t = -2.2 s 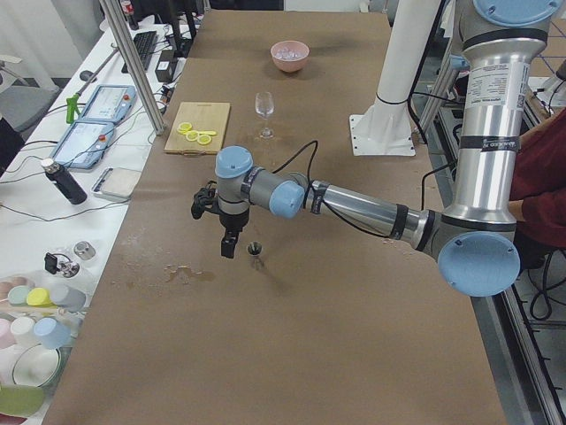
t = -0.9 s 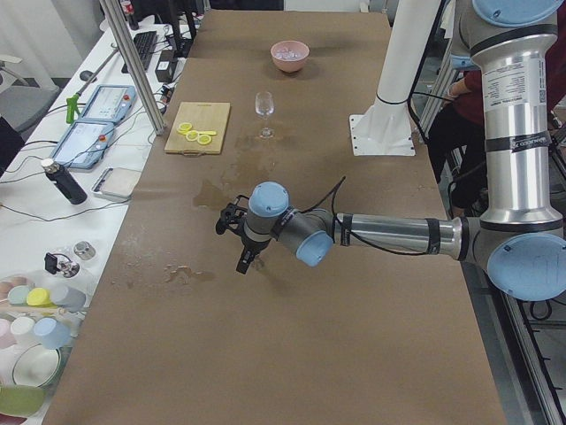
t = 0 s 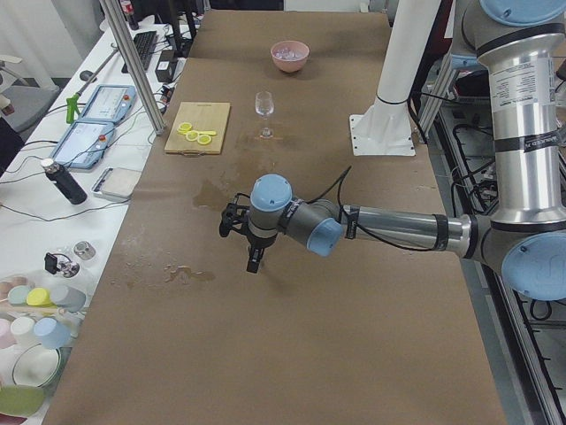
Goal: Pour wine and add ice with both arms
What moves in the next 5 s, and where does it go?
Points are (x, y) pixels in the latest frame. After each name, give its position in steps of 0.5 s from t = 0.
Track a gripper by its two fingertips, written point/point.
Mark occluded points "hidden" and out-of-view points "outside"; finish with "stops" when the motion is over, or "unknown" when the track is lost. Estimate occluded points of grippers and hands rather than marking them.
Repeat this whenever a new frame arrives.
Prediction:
robot's left gripper: (253, 268)/(261, 241) (269, 274)/(277, 246) (278, 296)/(285, 266) (283, 303)/(290, 272) (274, 297)/(283, 268) (272, 298)/(282, 270) (269, 288)/(281, 263) (266, 282)/(278, 258) (265, 274)/(276, 251) (261, 274)/(272, 251) (256, 273)/(267, 250)
robot's right gripper: (281, 3)/outside (282, 12)/(286, 4) (283, 23)/(288, 15) (283, 31)/(287, 22) (278, 37)/(283, 29) (276, 40)/(282, 31) (271, 44)/(276, 36) (271, 45)/(277, 37) (274, 47)/(280, 38) stops

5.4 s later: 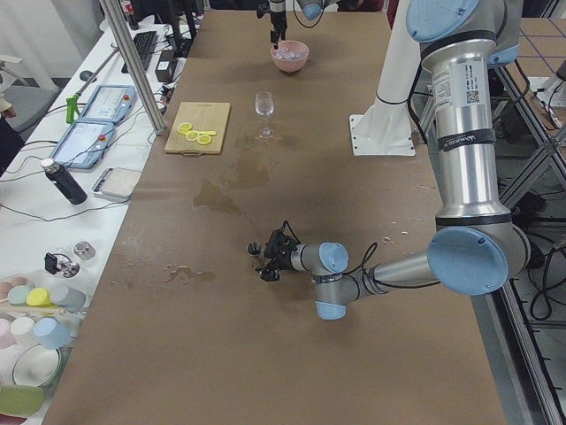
robot's left gripper: (257, 270)/(267, 247) (258, 266)/(266, 246) (258, 266)/(266, 247) (257, 265)/(265, 246) (256, 263)/(263, 247) (254, 264)/(261, 248) (249, 261)/(256, 245) (246, 259)/(253, 244) (247, 262)/(253, 247) stops
robot's right gripper: (276, 50)/(283, 41) (278, 51)/(285, 43) (281, 53)/(287, 44) (282, 56)/(288, 47) (282, 58)/(288, 49) (284, 58)/(290, 50) (285, 60)/(291, 52) stops

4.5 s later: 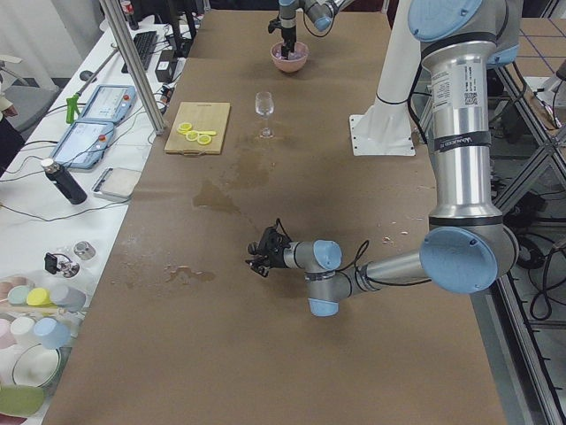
steel jigger: (255, 255) (255, 255) (254, 255) (253, 254) (252, 253) (251, 251) (250, 249) (249, 247) (244, 241) (234, 230) (223, 220)
robot's left gripper: (247, 262)/(252, 250) (247, 261)/(252, 250) (247, 260)/(251, 251) (247, 259)/(251, 251) (247, 258)/(251, 251) (247, 257)/(250, 250) (248, 255)/(250, 250) (248, 254)/(250, 248) (246, 252)/(248, 247) (241, 251)/(244, 245) (226, 237)/(228, 231)
robot's right gripper: (286, 62)/(292, 54) (287, 63)/(292, 55) (288, 60)/(289, 58) (287, 59)/(288, 57) (283, 60)/(288, 52) (283, 61)/(288, 53) (285, 59)/(287, 56) (284, 57)/(286, 55) (283, 54)/(285, 52) stops

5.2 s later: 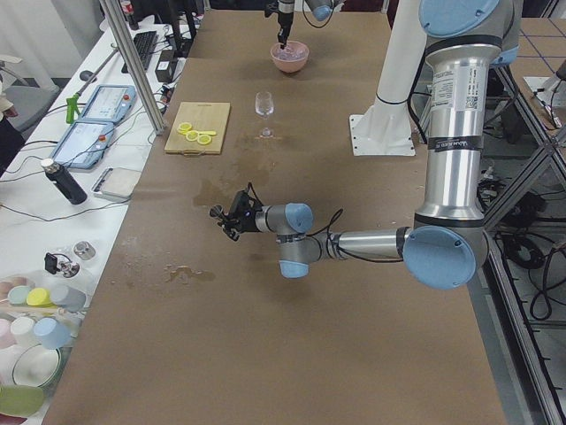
steel jigger: (219, 215) (216, 194) (213, 172) (211, 154) (212, 139) (212, 125) (218, 114) (223, 108) (228, 102) (236, 101) (244, 102)
robot's left gripper: (220, 225)/(222, 220) (213, 200)/(216, 195) (212, 181)/(214, 176) (212, 166)/(214, 161) (208, 152)/(210, 147) (206, 134)/(209, 130) (212, 119)/(216, 117) (218, 110)/(221, 108) (222, 105)/(225, 104) (223, 103)/(226, 103) (236, 105)/(240, 105)
robot's right gripper: (282, 50)/(284, 48) (282, 49)/(283, 47) (281, 48)/(283, 46) (281, 47)/(282, 46) (280, 46)/(281, 44) (279, 42)/(281, 40) (281, 37)/(282, 35) (282, 32)/(283, 30) stops

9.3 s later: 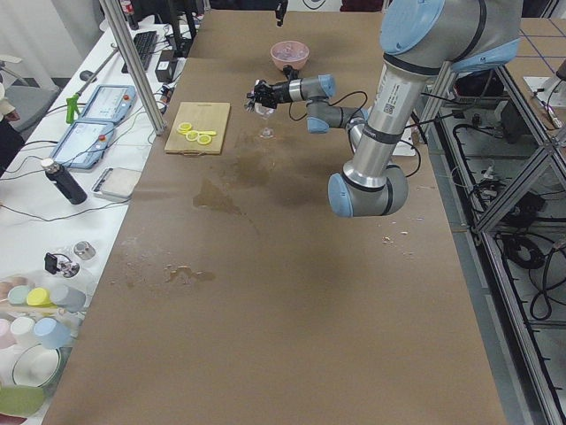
steel jigger: (254, 96) (253, 96) (251, 96) (254, 96) (259, 96) (257, 92) (254, 87) (246, 99) (236, 121) (233, 151) (227, 171)
robot's left gripper: (247, 97)/(249, 101) (245, 97)/(247, 101) (244, 98)/(246, 102) (247, 98)/(249, 103) (252, 97)/(254, 101) (253, 87)/(255, 91) (249, 85)/(251, 88) (236, 101)/(240, 103) (228, 123)/(232, 124) (226, 154)/(229, 153) (218, 176)/(222, 173)
robot's right gripper: (279, 27)/(280, 25) (279, 27)/(280, 25) (279, 27)/(280, 25) (279, 27)/(280, 25) (279, 27)/(280, 25) (279, 27)/(280, 25) (279, 25)/(280, 24) (277, 25)/(279, 23) (274, 27)/(276, 26) (270, 38)/(272, 36) (269, 44)/(271, 43)

